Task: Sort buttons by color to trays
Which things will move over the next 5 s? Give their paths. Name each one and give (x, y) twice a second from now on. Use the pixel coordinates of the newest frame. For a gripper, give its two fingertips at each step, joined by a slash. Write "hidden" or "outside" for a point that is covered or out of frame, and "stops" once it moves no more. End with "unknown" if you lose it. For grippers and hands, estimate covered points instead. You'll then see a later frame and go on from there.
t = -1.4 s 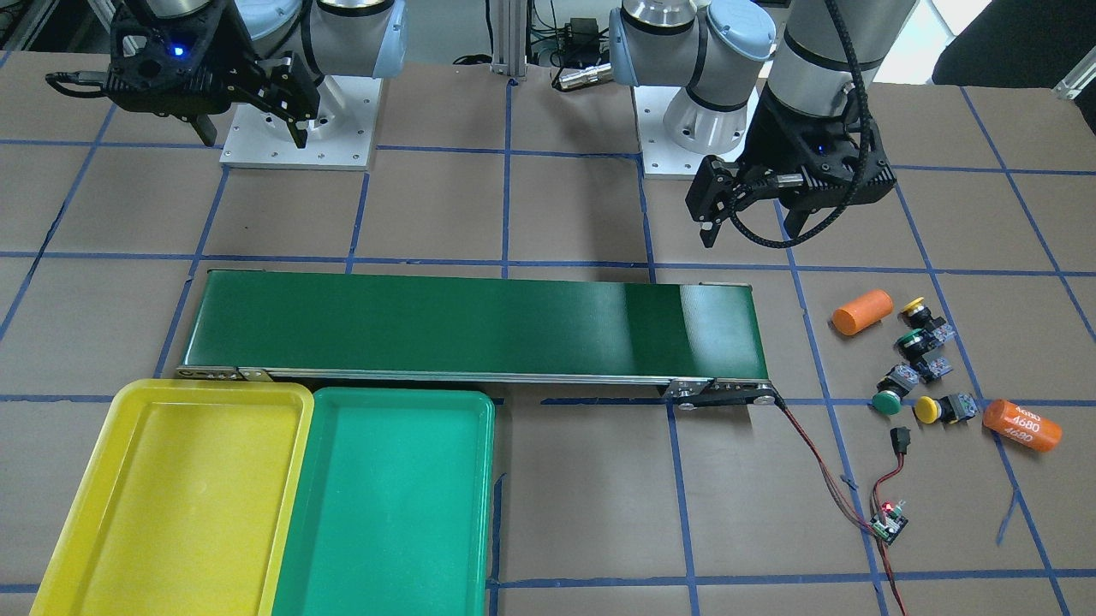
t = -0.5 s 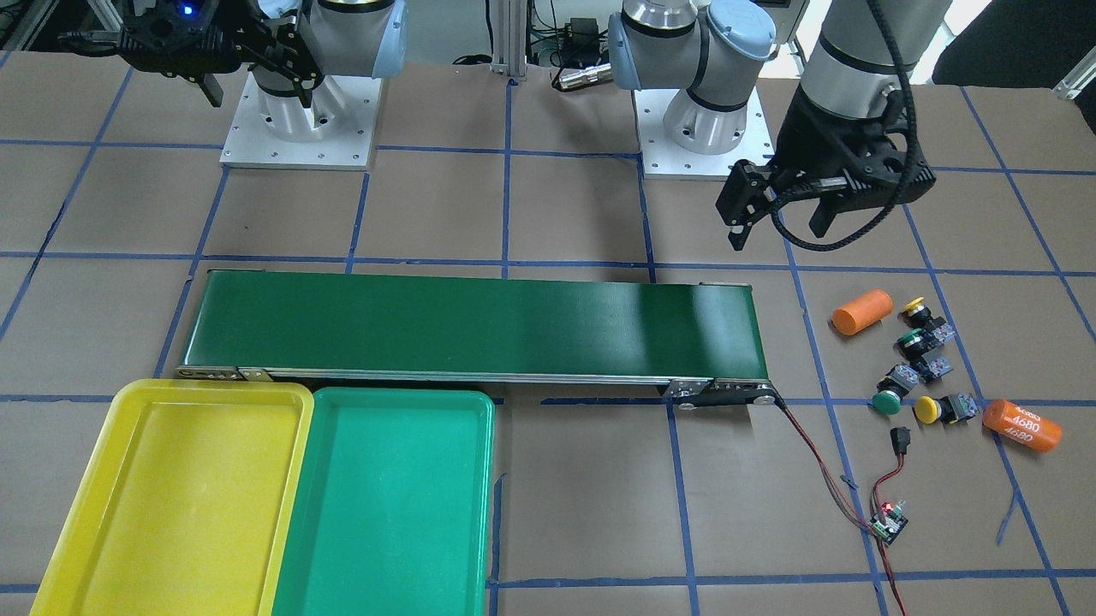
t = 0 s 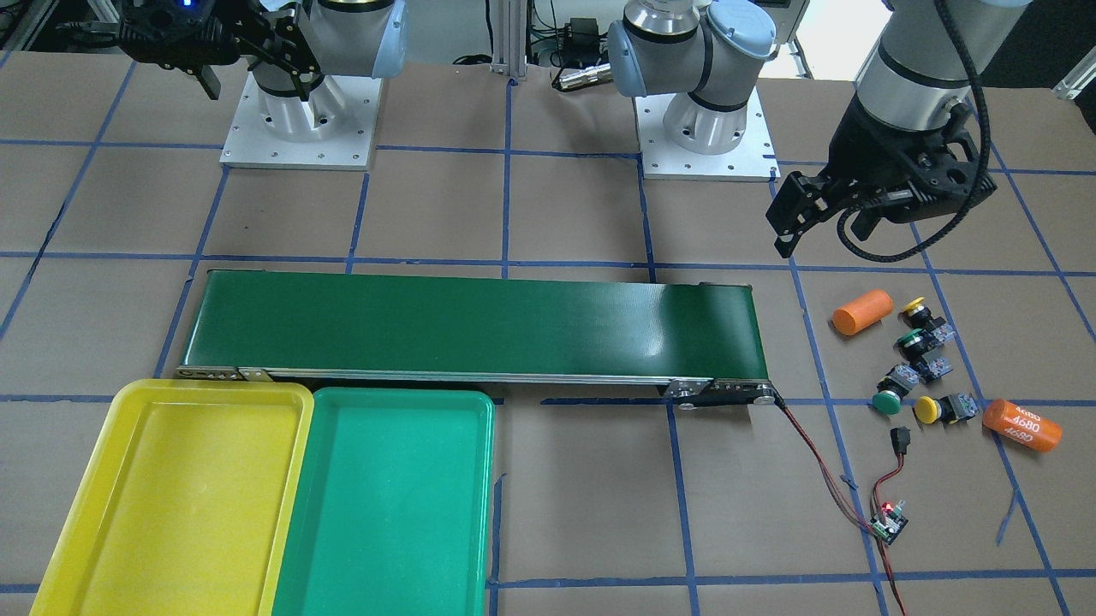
plain orange cylinder: (861, 311) (861, 311) (861, 311) (861, 311) (861, 311) (861, 311) (855, 319) (846, 330) (794, 325) (728, 314) (694, 312)
robot's left gripper: (853, 237)/(784, 253) (918, 259)/(858, 280) (925, 290)/(870, 302) (907, 298)/(849, 283) (894, 313)/(846, 280) (890, 331)/(848, 295) (876, 330)/(855, 308) (874, 342)/(854, 317) (818, 344)/(804, 316) (727, 331)/(722, 302) (716, 332)/(709, 286)

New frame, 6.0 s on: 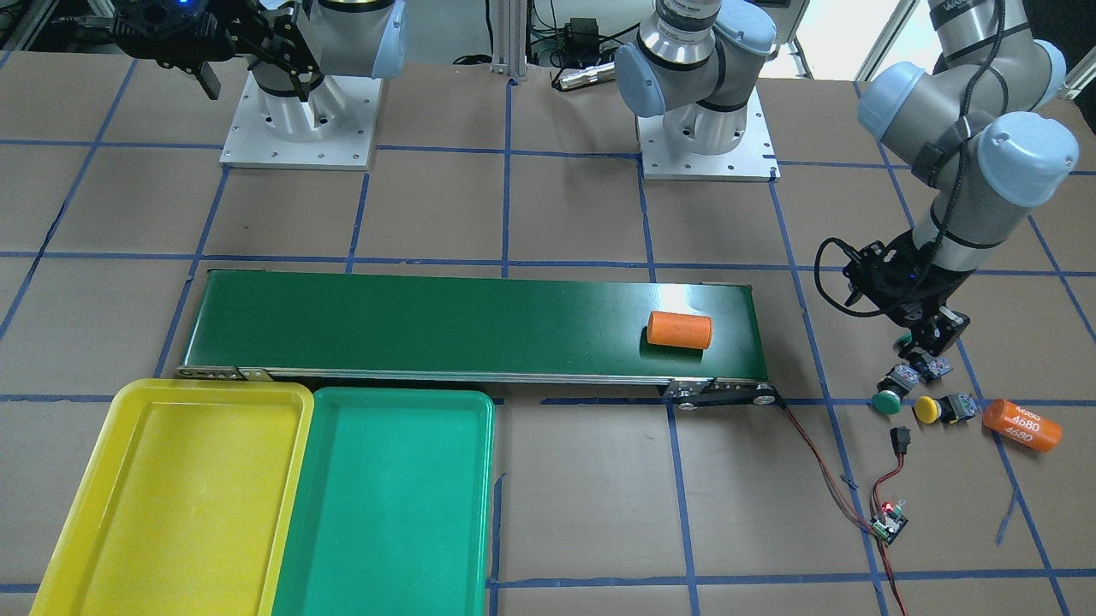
plain orange cylinder: (678, 330) (666, 327) (655, 324) (645, 323) (635, 323) (624, 323) (614, 323) (605, 323) (597, 322) (586, 322) (573, 322)
green push button: (896, 388) (896, 388) (896, 388) (895, 381) (894, 372) (826, 346) (749, 318) (699, 304) (687, 310) (675, 313) (663, 312)
robot's left gripper: (909, 365)/(858, 320) (912, 397)/(859, 357) (911, 403)/(864, 367) (895, 401)/(867, 376) (892, 390)/(872, 371) (830, 370)/(815, 347) (739, 323)/(736, 299) (696, 321)/(696, 297) (716, 337)/(706, 290) (832, 357)/(802, 310) (928, 394)/(888, 349)

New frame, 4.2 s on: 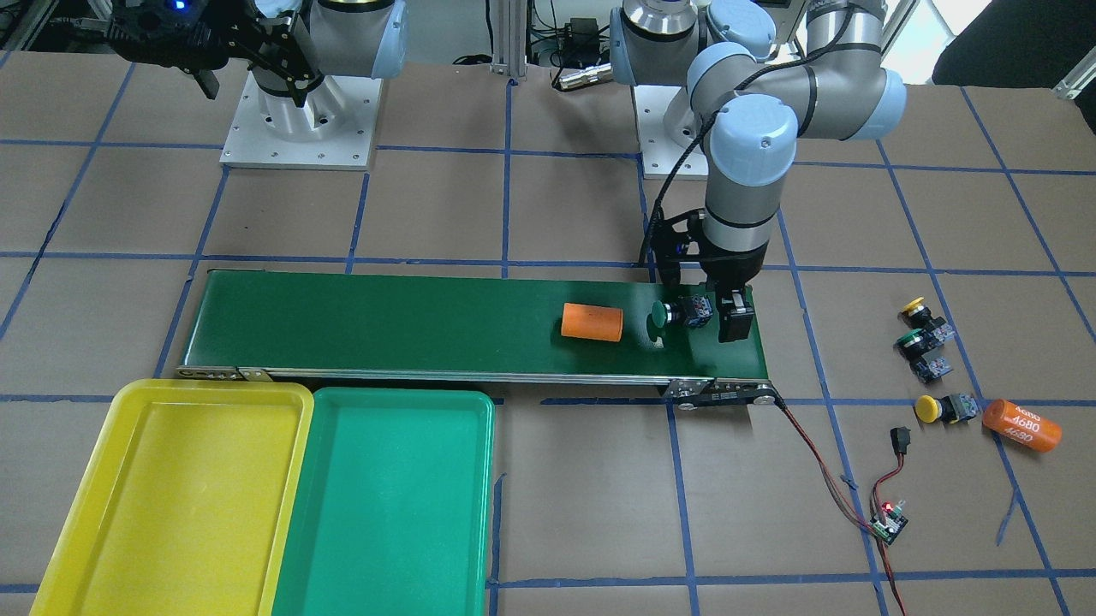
plain orange cylinder: (592, 322) (579, 322) (566, 322) (554, 321) (543, 321) (533, 320) (522, 320) (511, 320) (500, 320) (490, 319) (479, 319)
green push button: (682, 313) (669, 312) (657, 312) (645, 311) (634, 311) (623, 311) (613, 311) (603, 311) (593, 311) (583, 311) (573, 310)
yellow push button: (945, 409) (945, 409) (945, 409) (940, 406) (931, 400) (922, 395) (866, 375) (766, 343) (715, 329) (697, 327) (679, 324)
robot's left gripper: (767, 346)/(747, 300) (888, 370)/(850, 324) (963, 417)/(922, 370) (967, 438)/(931, 396) (938, 432)/(917, 403) (917, 416)/(906, 396) (860, 388)/(853, 367) (738, 352)/(737, 330) (686, 328)/(687, 300) (710, 323)/(697, 277) (838, 335)/(795, 290)
robot's right gripper: (297, 99)/(215, 91) (296, 100)/(215, 91) (293, 108)/(212, 98) (293, 110)/(213, 101) (284, 118)/(201, 108) (286, 133)/(204, 124) (287, 139)/(205, 130) (287, 140)/(205, 131) (285, 141)/(204, 132) (279, 144)/(197, 133) (278, 144)/(195, 133)

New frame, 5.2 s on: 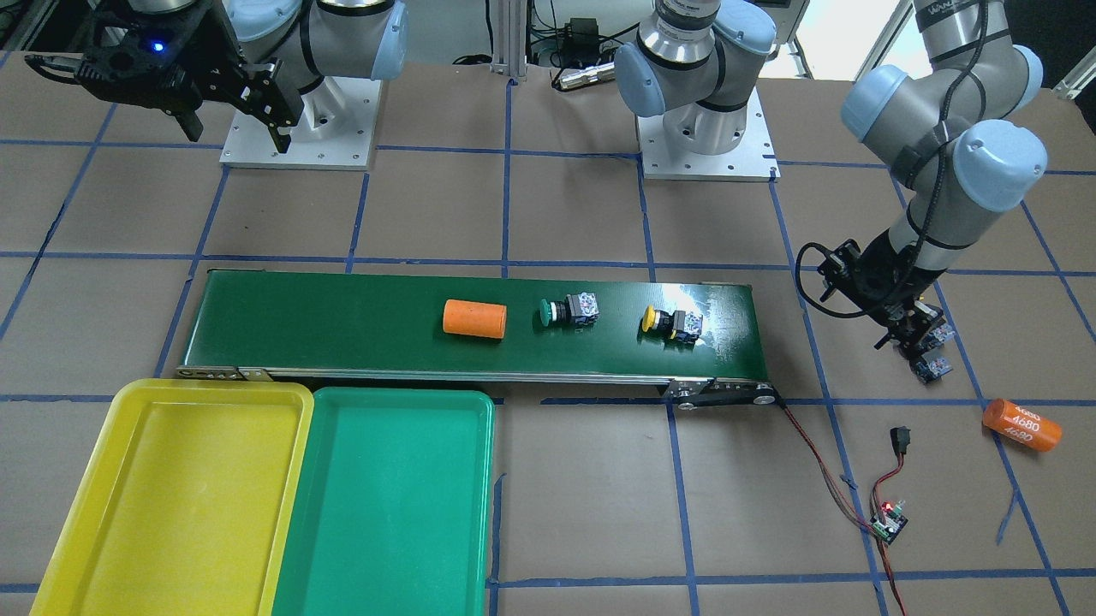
plain orange cylinder: (474, 318) (463, 318) (451, 318) (440, 318) (429, 317) (417, 317) (405, 317) (393, 317) (382, 317) (370, 316) (357, 315)
green push button: (569, 310) (558, 310) (547, 310) (536, 310) (525, 310) (513, 309) (502, 308) (491, 308) (480, 308) (468, 308) (456, 308)
yellow push button: (671, 323) (661, 323) (650, 323) (639, 323) (627, 322) (616, 322) (605, 322) (594, 322) (583, 322) (572, 321) (559, 321)
orange cylinder marked 4680: (1022, 424) (1022, 424) (1021, 422) (1015, 416) (1010, 410) (968, 393) (853, 355) (772, 336) (704, 325) (650, 316) (637, 313)
robot's left gripper: (873, 345)/(825, 302) (969, 384)/(915, 340) (1039, 438)/(1011, 380) (1027, 452)/(1015, 397) (1014, 440)/(1006, 401) (979, 423)/(974, 392) (864, 384)/(860, 353) (732, 333)/(728, 303) (666, 310)/(663, 278) (737, 332)/(717, 277) (887, 344)/(839, 299)
robot's right gripper: (281, 146)/(199, 135) (284, 160)/(205, 145) (290, 176)/(219, 152) (306, 183)/(240, 153) (316, 197)/(257, 163) (346, 214)/(294, 176) (375, 231)/(332, 190) (419, 260)/(383, 215) (444, 298)/(415, 251) (455, 326)/(434, 278) (458, 336)/(437, 287)

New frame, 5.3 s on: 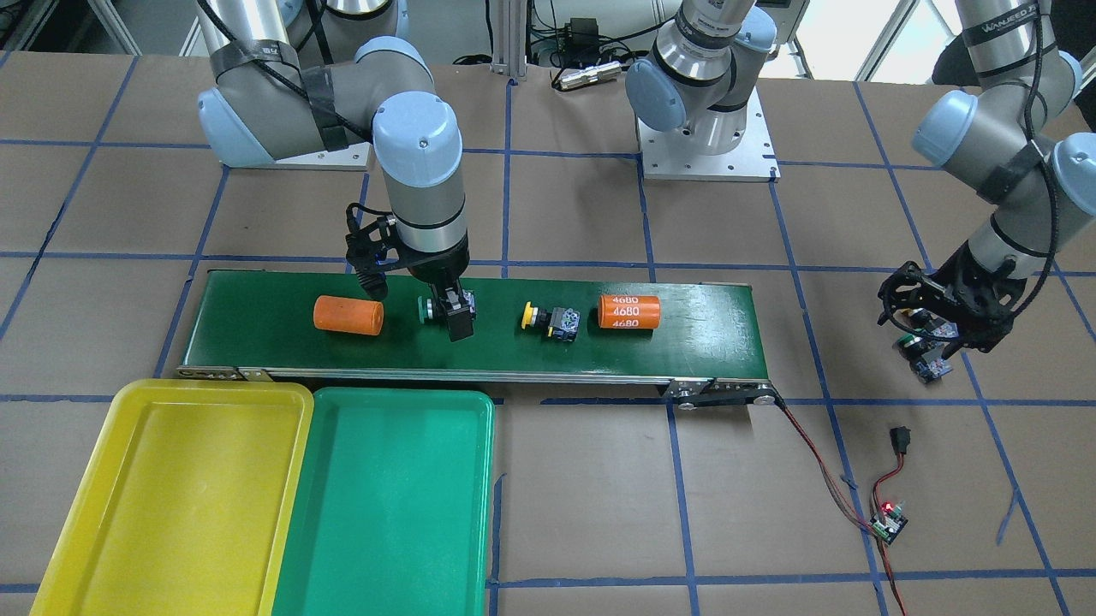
plain orange cylinder: (348, 315) (335, 314) (323, 314) (310, 313) (298, 313) (285, 312) (272, 311) (259, 311) (247, 311) (236, 311) (225, 310)
green push button: (447, 308) (437, 307) (427, 307) (416, 306) (400, 345) (384, 384) (376, 420) (391, 439) stops
yellow push button: (550, 320) (538, 320) (527, 320) (516, 320) (504, 319) (493, 319) (481, 318) (468, 318) (456, 318) (446, 318) (435, 318)
orange cylinder marked 4680: (628, 311) (617, 313) (606, 315) (594, 317) (583, 318) (572, 319) (560, 320) (548, 320) (537, 320) (525, 319) (513, 319)
green push button: (925, 356) (924, 357) (922, 358) (921, 359) (903, 357) (884, 354) (845, 349) (748, 333) (673, 320) (647, 319) (635, 321)
robot's left gripper: (937, 355)/(880, 323) (959, 348)/(905, 344) (936, 357)/(885, 358) (926, 362)/(880, 362) (920, 358)/(897, 358) (914, 361)/(888, 357) (854, 355)/(830, 339) (754, 343)/(743, 318) (664, 328)/(665, 305) (647, 333)/(651, 305) (736, 338)/(724, 286)
robot's right gripper: (455, 331)/(435, 282) (448, 330)/(429, 279) (428, 324)/(414, 280) (420, 319)/(412, 293) (396, 354)/(376, 331) (389, 395)/(362, 380) (393, 421)/(364, 411) (403, 415)/(340, 395) (387, 350)/(330, 316) (375, 308)/(345, 254) (390, 331)/(372, 276)

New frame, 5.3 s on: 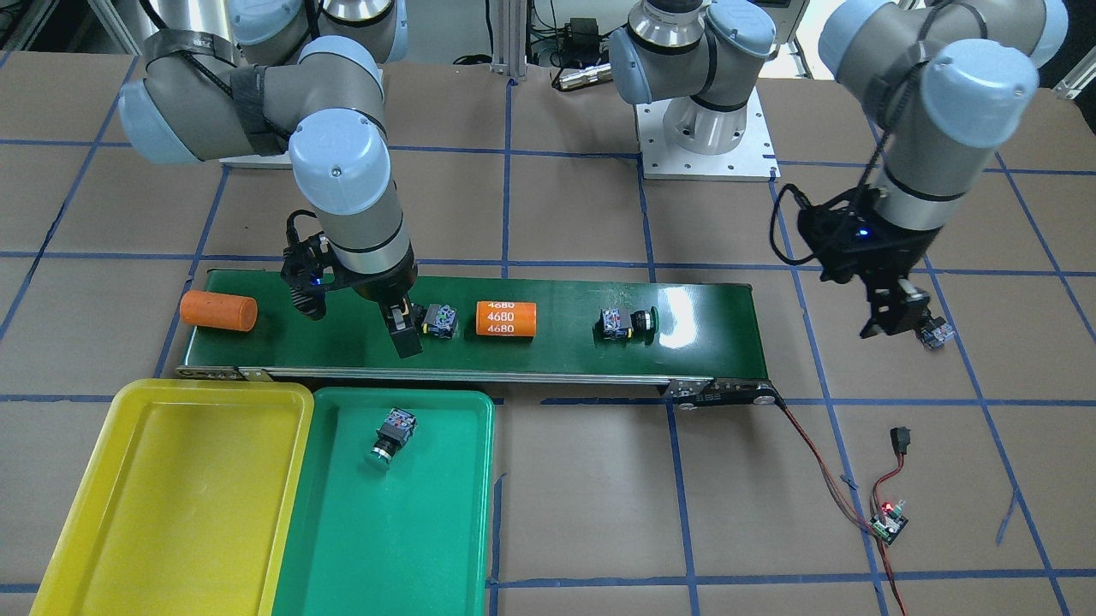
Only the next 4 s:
plain orange cylinder: (217, 310) (204, 310) (191, 310) (175, 308) (156, 304) (149, 303) (149, 303) hidden hidden
yellow push button: (428, 318) (416, 317) (403, 315) (391, 315) (378, 315) (313, 350) (214, 408) (191, 433) (201, 443)
orange cylinder marked 4680: (505, 318) (494, 318) (483, 318) (473, 318) (464, 317) (452, 317) (438, 317) (425, 317) (414, 317)
green push button: (627, 323) (616, 323) (605, 322) (595, 322) (586, 322) (575, 321) (562, 320) (551, 320) (540, 320)
yellow push button: (928, 323) (928, 323) (928, 323) (928, 324) (928, 326) (883, 329) (810, 333) (737, 327) (664, 317)
robot's left gripper: (856, 334)/(822, 283) (957, 321)/(901, 290) (958, 313)/(904, 301) (940, 322)/(892, 317) (929, 327)/(907, 325) (921, 335)/(899, 327) (835, 348)/(816, 330) (728, 345)/(719, 324) (643, 327)/(641, 300)
robot's right gripper: (408, 343)/(391, 288) (415, 338)/(399, 284) (417, 334)/(401, 280) (405, 324)/(395, 290) (389, 323)/(380, 298) (298, 337)/(284, 312) (222, 408)/(200, 389) (207, 435)/(180, 420) (214, 416)/(162, 386)

